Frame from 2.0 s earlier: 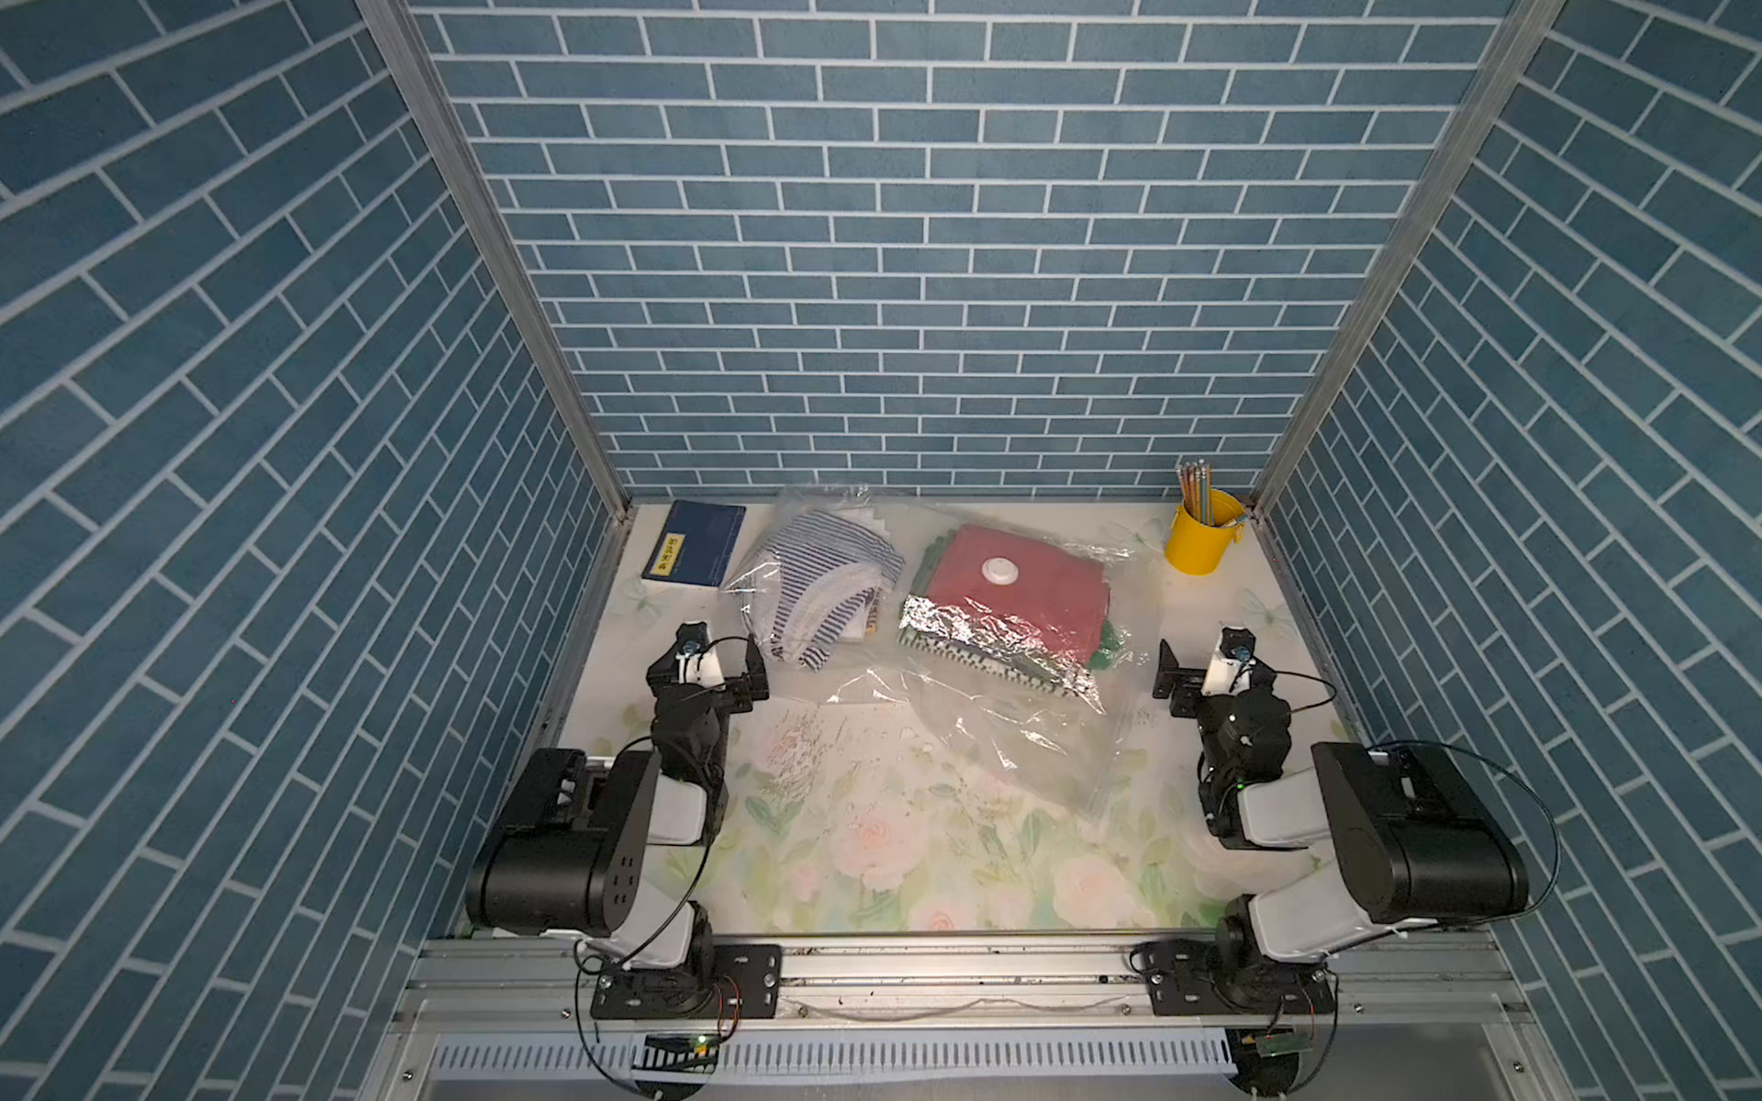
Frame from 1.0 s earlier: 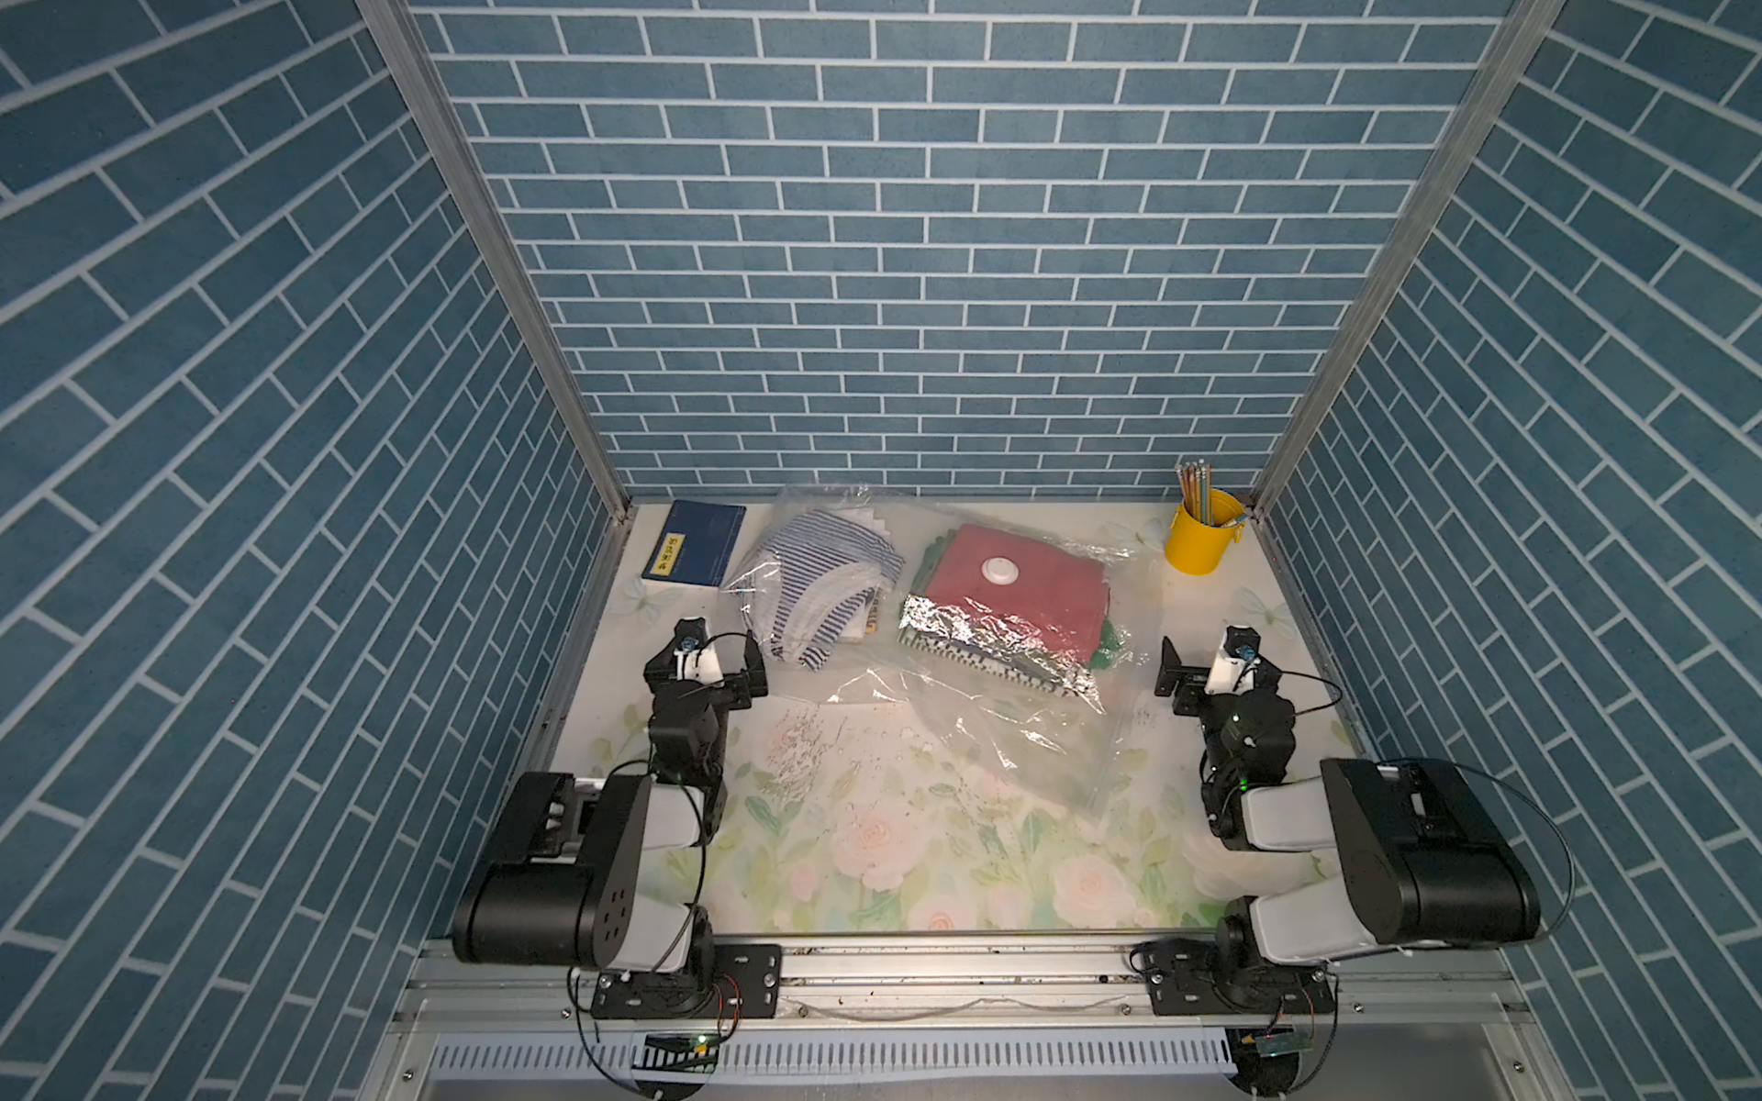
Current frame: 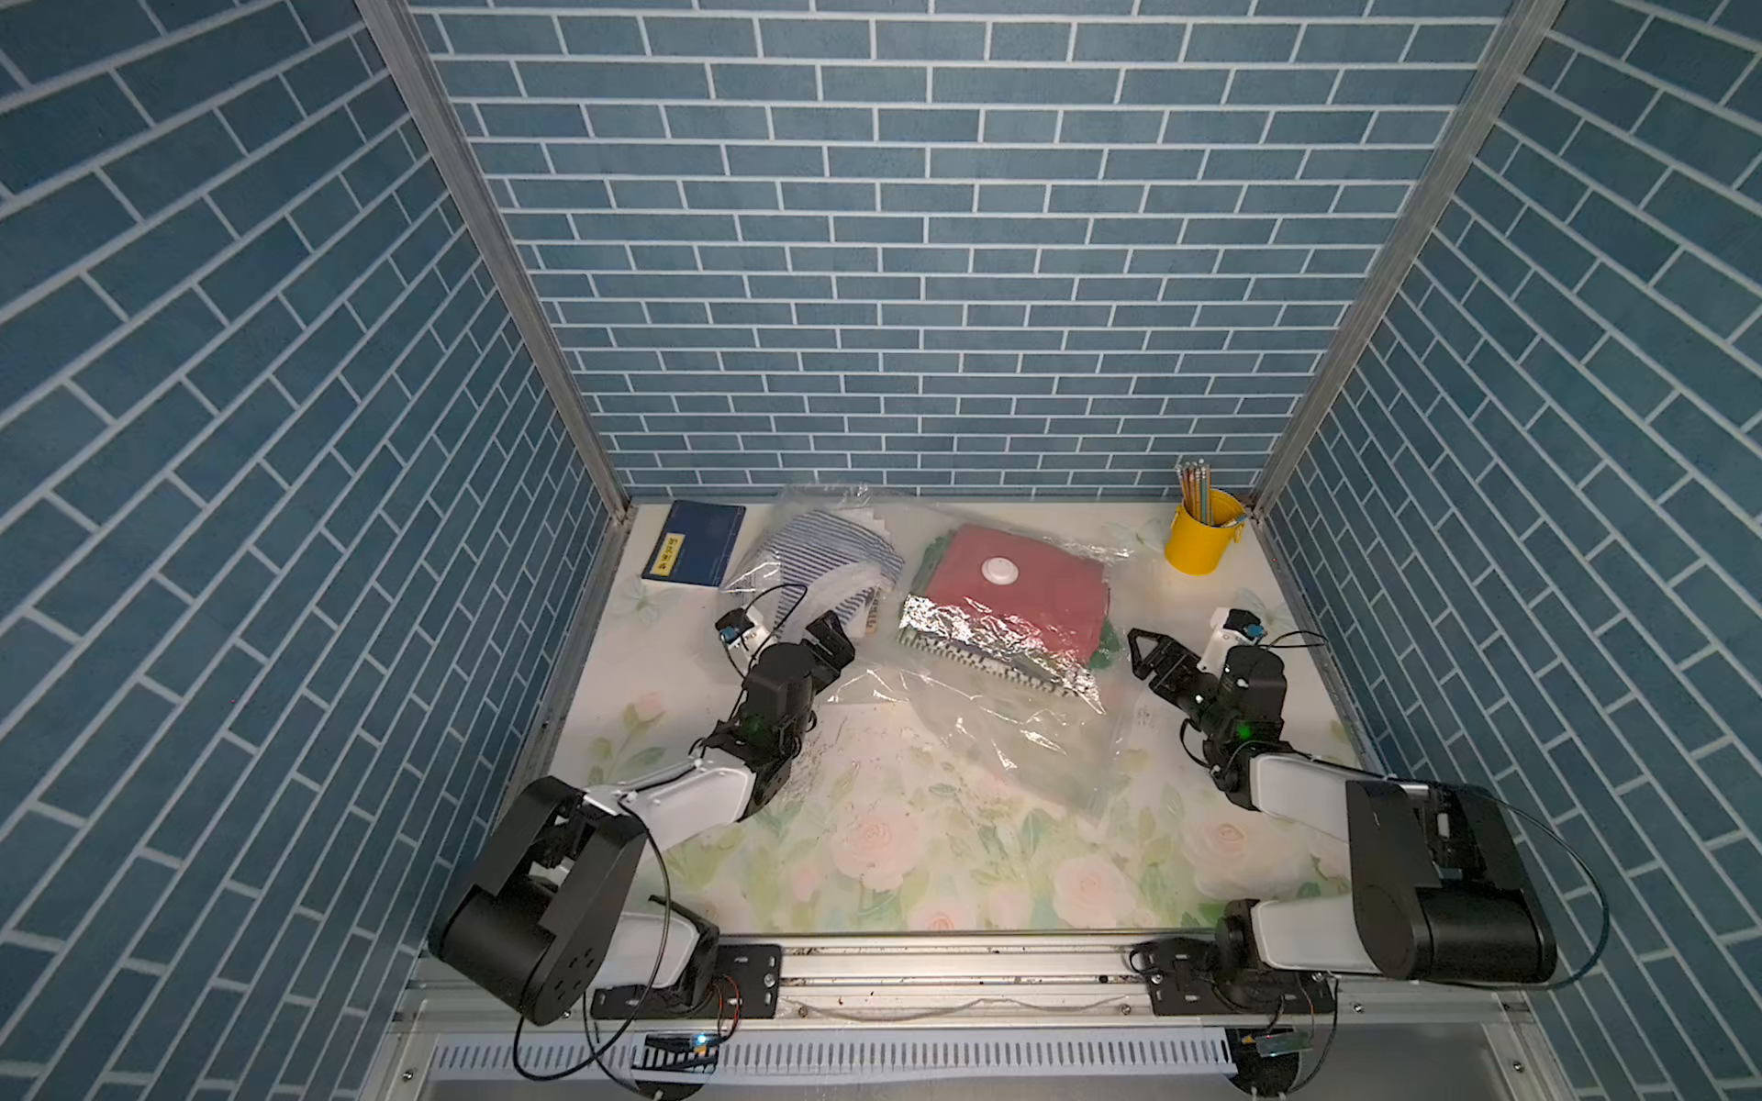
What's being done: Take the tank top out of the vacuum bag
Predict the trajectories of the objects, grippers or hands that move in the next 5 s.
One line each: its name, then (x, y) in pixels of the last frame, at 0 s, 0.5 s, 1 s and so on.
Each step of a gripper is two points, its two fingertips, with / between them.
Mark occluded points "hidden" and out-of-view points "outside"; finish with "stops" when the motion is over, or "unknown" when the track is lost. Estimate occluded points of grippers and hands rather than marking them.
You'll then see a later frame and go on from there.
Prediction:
clear vacuum bag with white valve: (1002, 652) (994, 644) (957, 641) (901, 641) (878, 641) stops
red folded garment: (1019, 595) (1011, 591) (971, 587) (911, 582) (886, 581) (886, 581) (883, 580) (870, 575) (873, 578) stops
olive folded garment: (1008, 600) (1000, 598) (960, 595) (900, 591) (876, 589) stops
clear bag with blue striped clothing: (818, 589) (814, 587) (772, 588) (706, 591) (680, 592) stops
dark blue book with yellow label: (694, 542) (694, 542) (671, 543) (632, 544) (617, 545) stops
stack of slate, green and striped garments: (1010, 611) (1001, 607) (960, 603) (900, 599) (876, 597) (876, 597) (872, 597) (862, 592) (864, 597) (866, 598) (876, 606)
robot's left gripper: (787, 654)/(834, 616) (796, 672)/(838, 631) (767, 669)/(818, 630) (791, 637)/(856, 611) (916, 591)/(990, 602) (974, 617)/(1029, 652) (977, 624)/(979, 624) (954, 597)/(956, 597) (946, 601)/(948, 601) (941, 602)/(943, 602) (927, 605)/(929, 605)
robot's right gripper: (1133, 634)/(1169, 658) (1085, 598)/(1104, 609) (1020, 582)/(1036, 585) (933, 596)/(957, 595) (1045, 627)/(1094, 637) (1088, 658)/(1138, 675) (1082, 653)/(1126, 670) (1030, 620)/(1058, 632) (982, 609)/(999, 618) (944, 592)/(959, 600) (957, 605)/(958, 605)

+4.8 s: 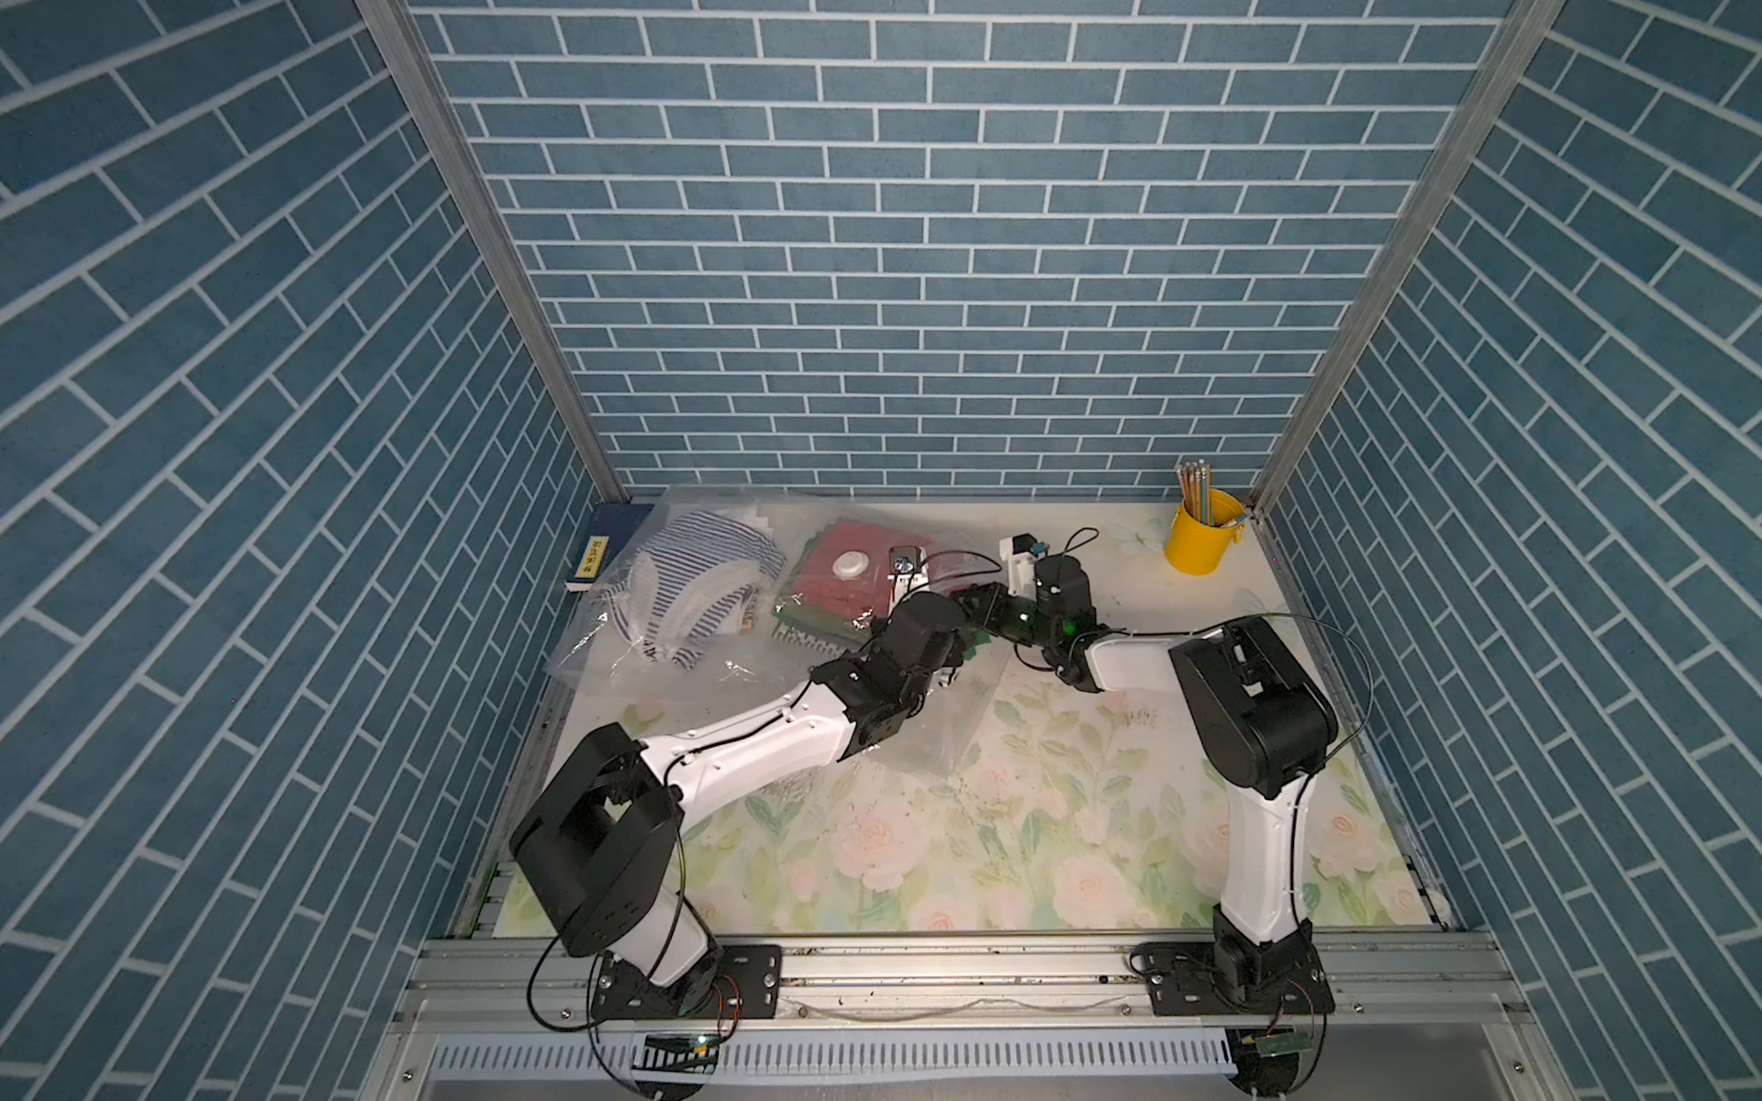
red folded garment: (870, 581) (903, 596) (922, 606) (919, 602) (917, 600) (915, 598) (914, 597) (912, 597) (911, 597) (930, 610) (964, 628)
stack of slate, green and striped garments: (867, 600) (890, 616) (903, 625) stops
robot's right gripper: (950, 598)/(951, 598) (977, 615)/(978, 616) (976, 622)/(1002, 641) (959, 599)/(976, 615) (955, 586)/(970, 601) (951, 601)/(964, 616) (937, 596)/(953, 612) (930, 603)/(947, 615) (933, 603)/(935, 605) (962, 614)/(964, 615) (993, 637)/(996, 639)

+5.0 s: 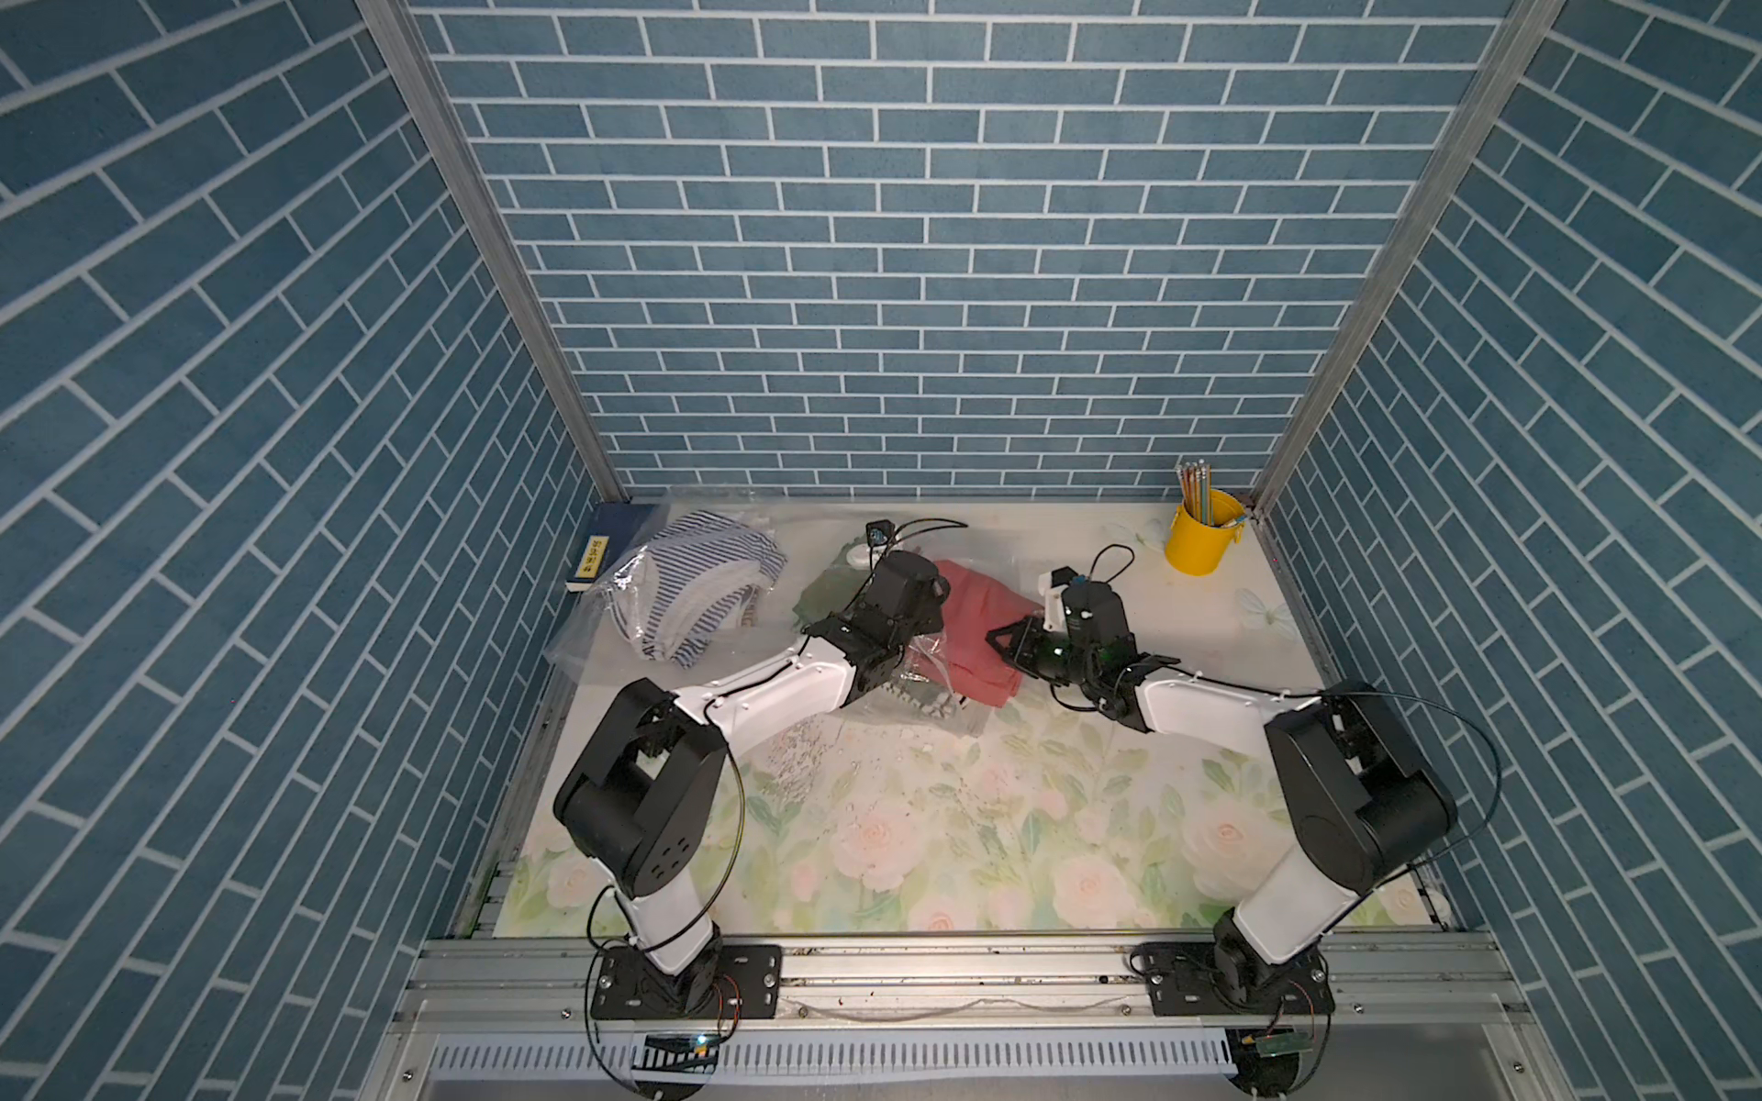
red folded garment: (964, 628) (1041, 674) (1092, 703) (1103, 712) (1104, 713) (1111, 706) (1120, 697) (1126, 688) (1127, 673) (1129, 658) (1128, 622)
robot's left gripper: (912, 587)/(914, 586) (906, 597)/(907, 597) (892, 587)/(894, 587) (884, 590)/(886, 590) (887, 591)/(889, 591) (886, 593)/(888, 592) (885, 596)/(886, 595) stops
robot's right gripper: (993, 637)/(996, 639) (1088, 691)/(1091, 692) (1140, 731)/(1144, 733) (1139, 680)/(1193, 714) (1084, 684)/(1148, 693) (1050, 724)/(1092, 720) (1084, 671)/(1126, 679) (1116, 674)/(1163, 697) (1129, 737)/(1167, 769) (1112, 724)/(1137, 746) (1114, 678)/(1115, 679)

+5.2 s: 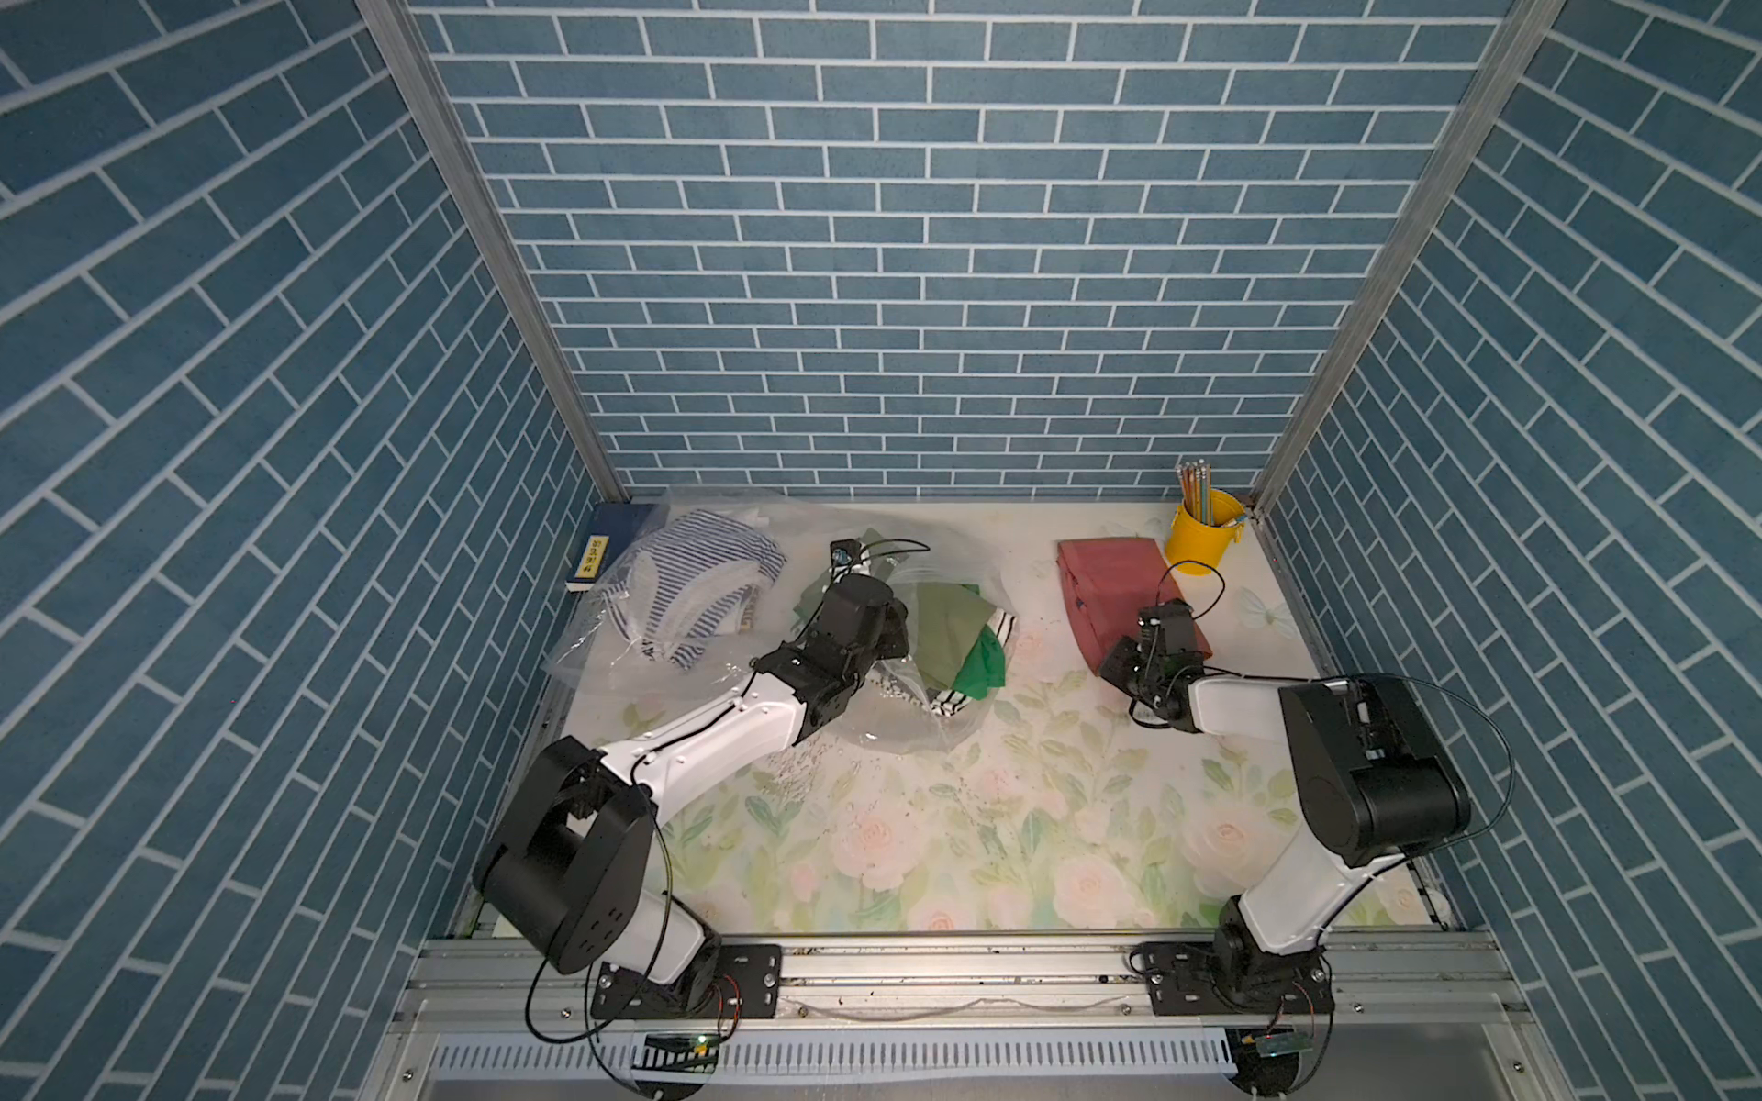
robot's right gripper: (1112, 660)/(1114, 662) (1101, 636)/(1123, 648) (1038, 634)/(1069, 643) (966, 645)/(988, 653) (942, 626)/(959, 635) (935, 613)/(949, 619) (970, 608)/(998, 621) (970, 603)/(993, 615) (961, 609)/(982, 620) stops

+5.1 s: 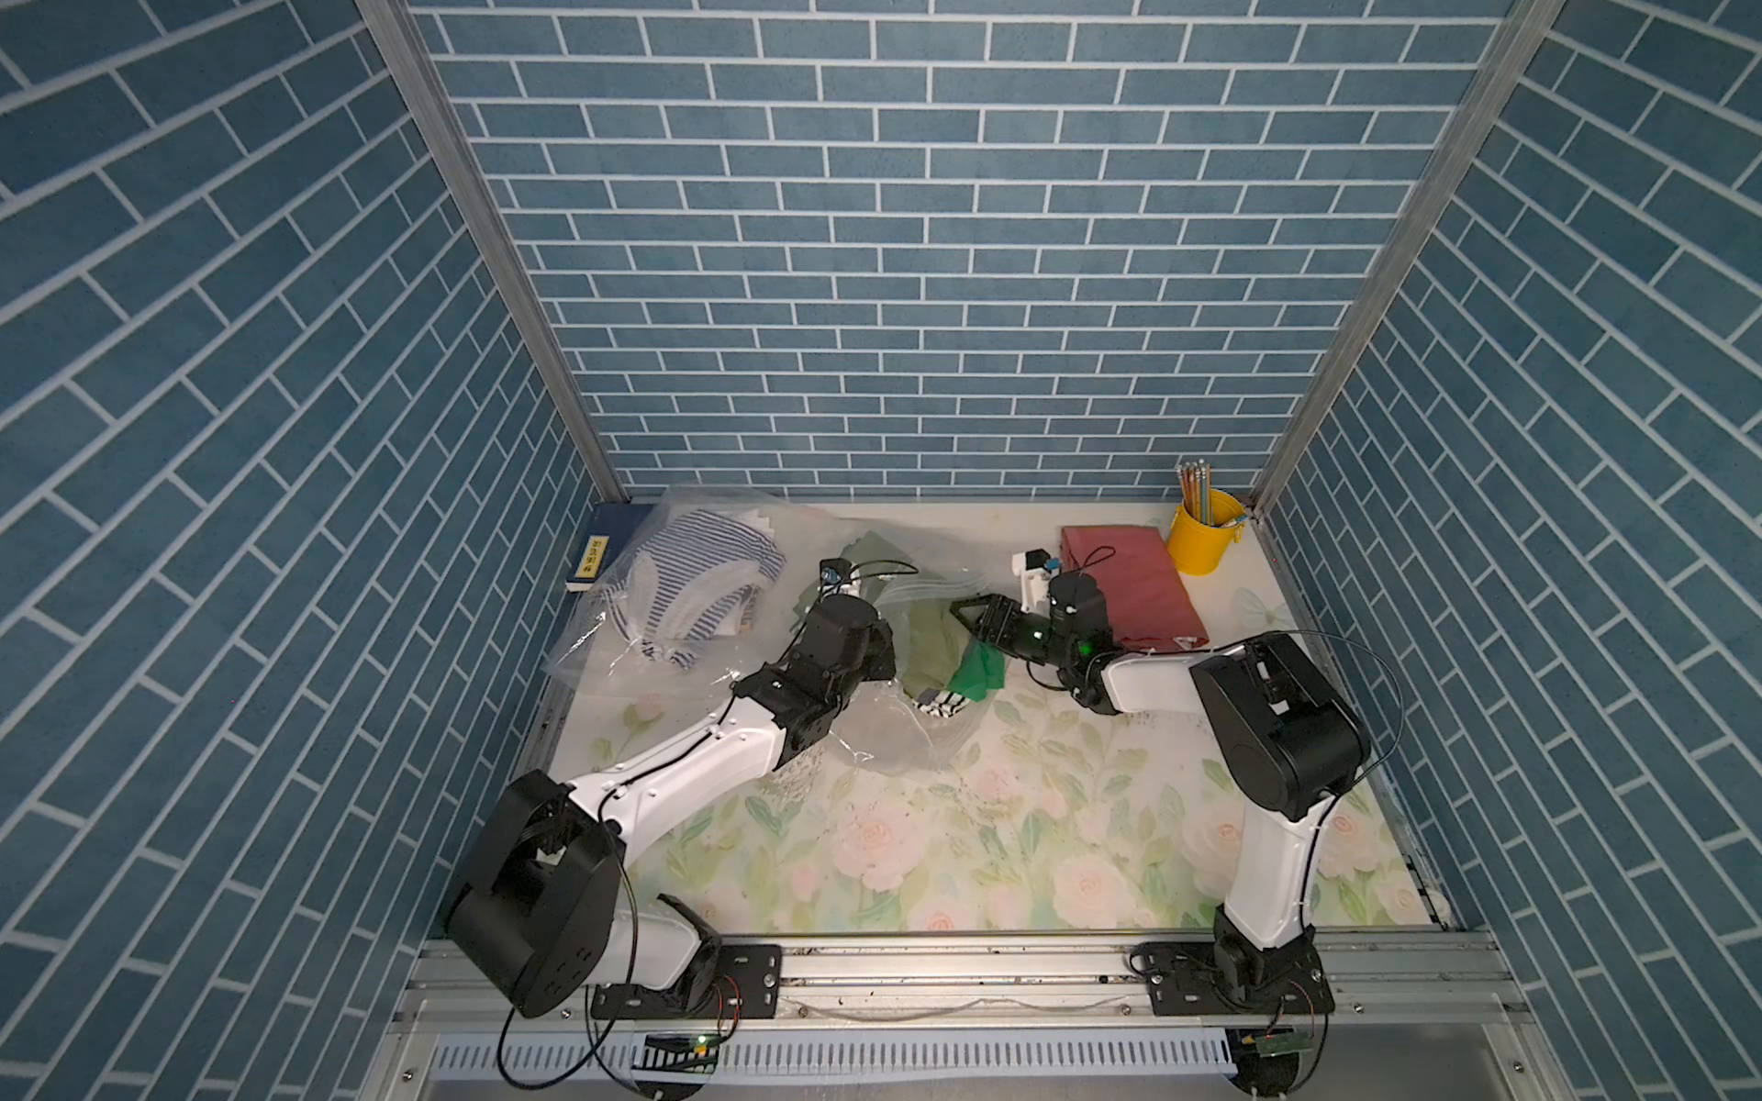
olive folded garment: (903, 619) (903, 619) (903, 619) (906, 622) (915, 627) (939, 644) (1027, 696) (1074, 735) stops
robot's right gripper: (951, 608)/(970, 619) (949, 612)/(970, 624) (934, 607)/(951, 614) (940, 625)/(951, 630) (966, 614)/(967, 614) (992, 649)/(994, 650) (1086, 718)/(1087, 719) (1114, 763)/(1132, 774) (1122, 709)/(1177, 730) (1015, 704)/(1054, 704) (1008, 718)/(1047, 719)

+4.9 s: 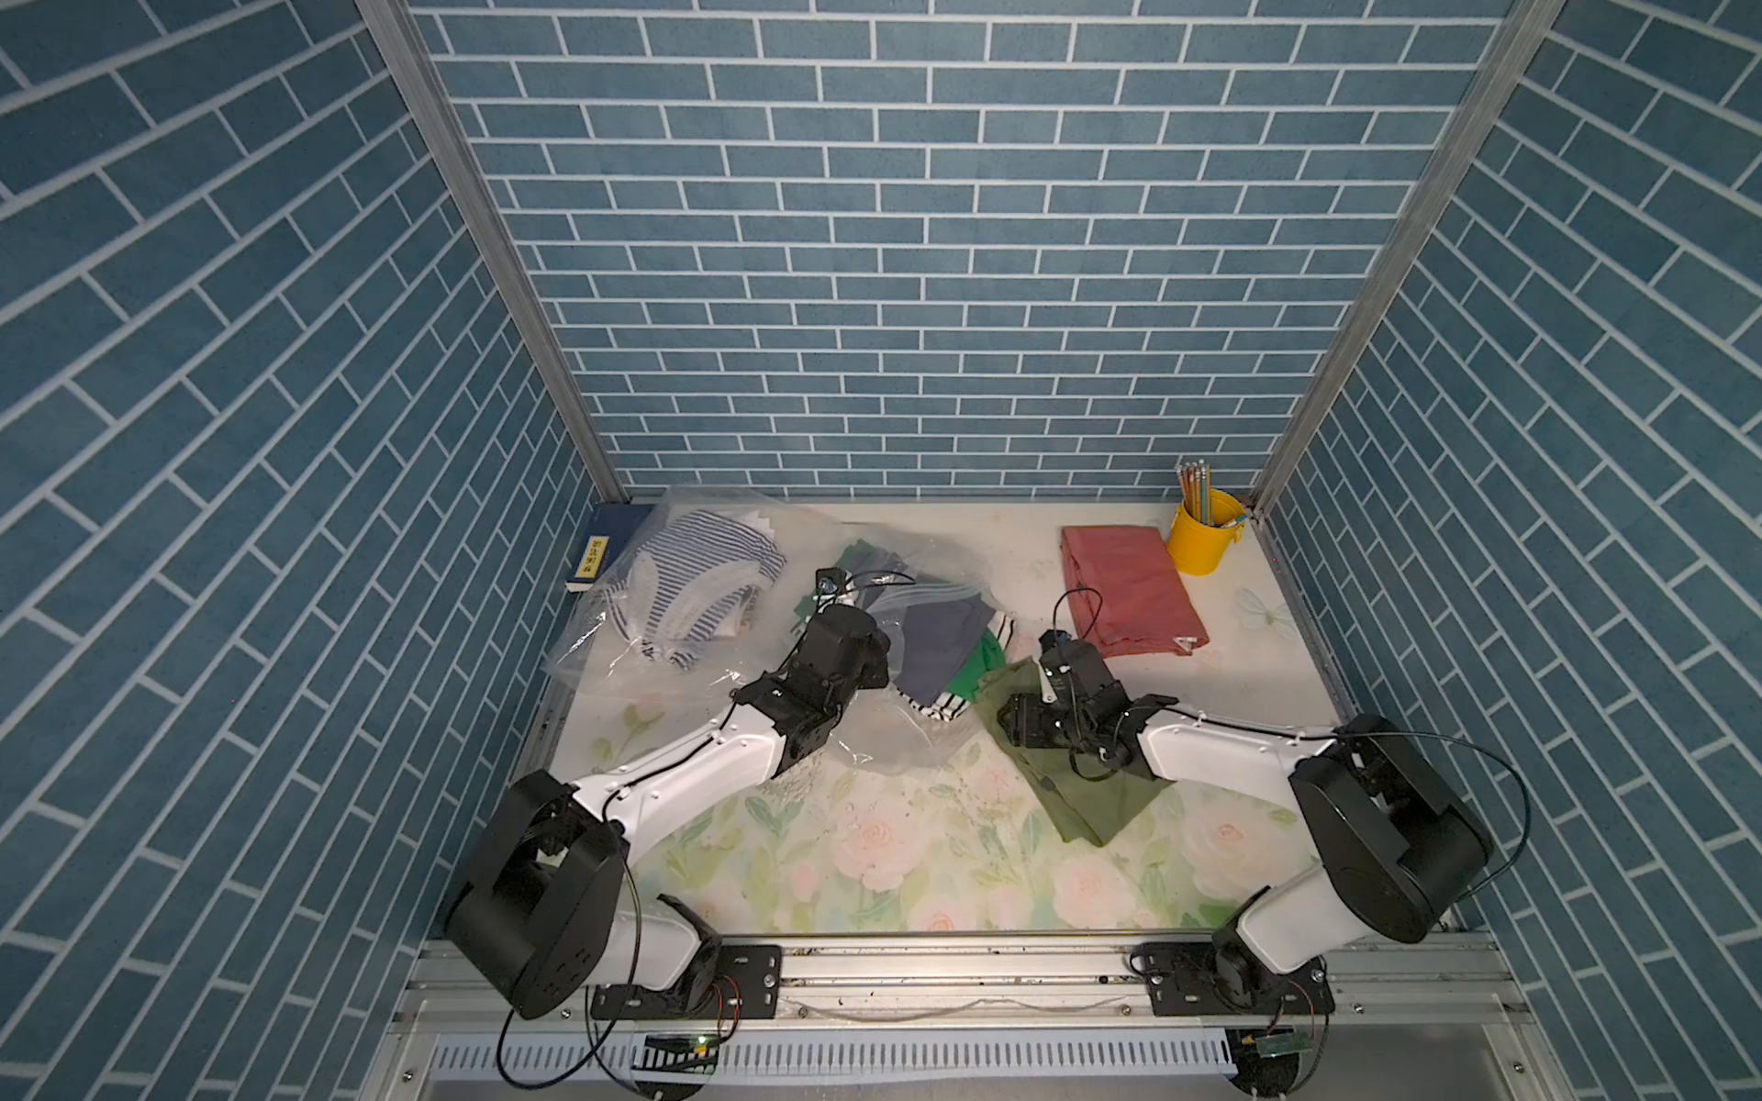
olive folded garment: (1074, 743) (1071, 740) (1096, 732) (1112, 726) (1118, 718) (1132, 702) (1140, 703) stops
robot's right gripper: (1002, 717)/(1039, 718) (1037, 750)/(1079, 758) (1093, 704)/(1149, 730) (1103, 699)/(1147, 725) (1108, 704)/(1147, 737) (1149, 682)/(1189, 717) (1167, 662)/(1209, 696) (1121, 648)/(1166, 670) (1015, 673)/(1057, 684) (954, 670)/(983, 686) (936, 663)/(958, 680)

